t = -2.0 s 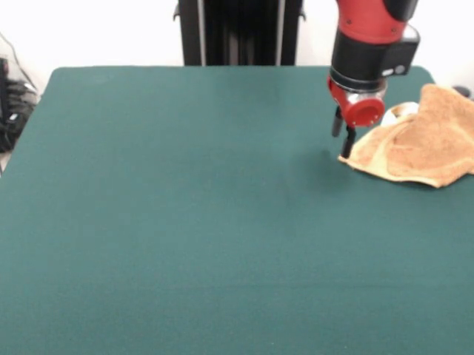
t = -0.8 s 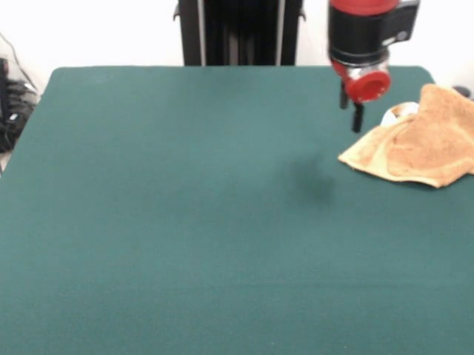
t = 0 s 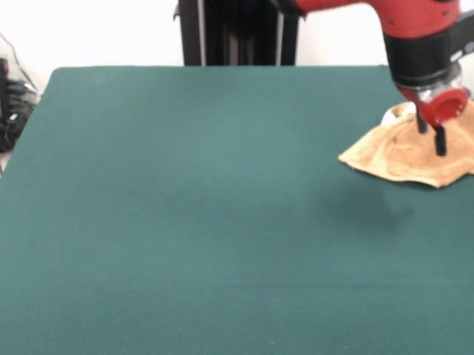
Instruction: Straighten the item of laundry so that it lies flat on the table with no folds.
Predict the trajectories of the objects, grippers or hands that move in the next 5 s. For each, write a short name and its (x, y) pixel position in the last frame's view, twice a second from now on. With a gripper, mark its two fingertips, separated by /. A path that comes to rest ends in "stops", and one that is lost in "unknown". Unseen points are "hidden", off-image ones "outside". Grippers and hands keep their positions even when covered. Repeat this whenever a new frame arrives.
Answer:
orange towel: (424, 142) (424, 142) (422, 140) (417, 132) stops
red gripper with black fingers: (423, 132)/(441, 155) (426, 157)/(446, 181) (425, 167)/(448, 192) (412, 159)/(436, 183) (397, 163)/(430, 182) (367, 177)/(401, 199) (309, 196)/(339, 222) (296, 185)/(318, 212) (346, 165)/(372, 189) (400, 150)/(428, 175) (439, 140)/(467, 164)

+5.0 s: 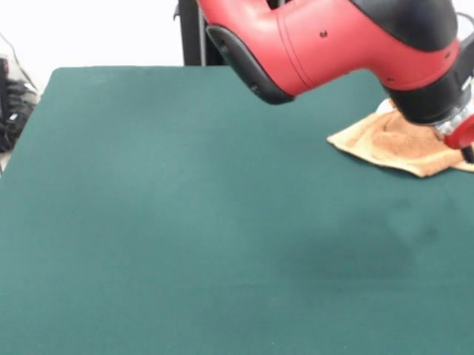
orange towel: (416, 131) (416, 131) (416, 131) (411, 130) (394, 131) stops
red gripper with black fingers: (443, 139)/(471, 163) (465, 129)/(473, 149) (465, 114)/(473, 133) (445, 106)/(468, 124) (409, 113)/(440, 131) (387, 126)/(419, 148) (368, 140)/(401, 164) (369, 161)/(395, 188) (395, 155)/(421, 179) (436, 132)/(463, 153) (447, 122)/(473, 141)

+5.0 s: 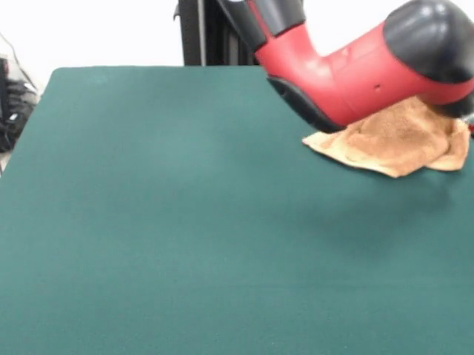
red gripper with black fingers: (447, 122)/(473, 141) (410, 134)/(443, 150) (386, 151)/(422, 165) (347, 169)/(384, 183) (387, 138)/(416, 158) (442, 87)/(464, 103) outside outside (430, 69)/(458, 76) (415, 80)/(443, 88) (413, 83)/(441, 93)

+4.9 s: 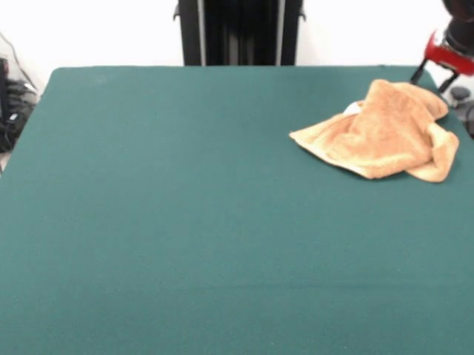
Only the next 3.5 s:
red gripper with black fingers: (413, 83)/(440, 92) (417, 86)/(445, 96) (420, 87)/(447, 97) (421, 87)/(447, 98) (408, 89)/(433, 101) (401, 88)/(427, 101) (397, 87)/(426, 100) (393, 88)/(424, 100)

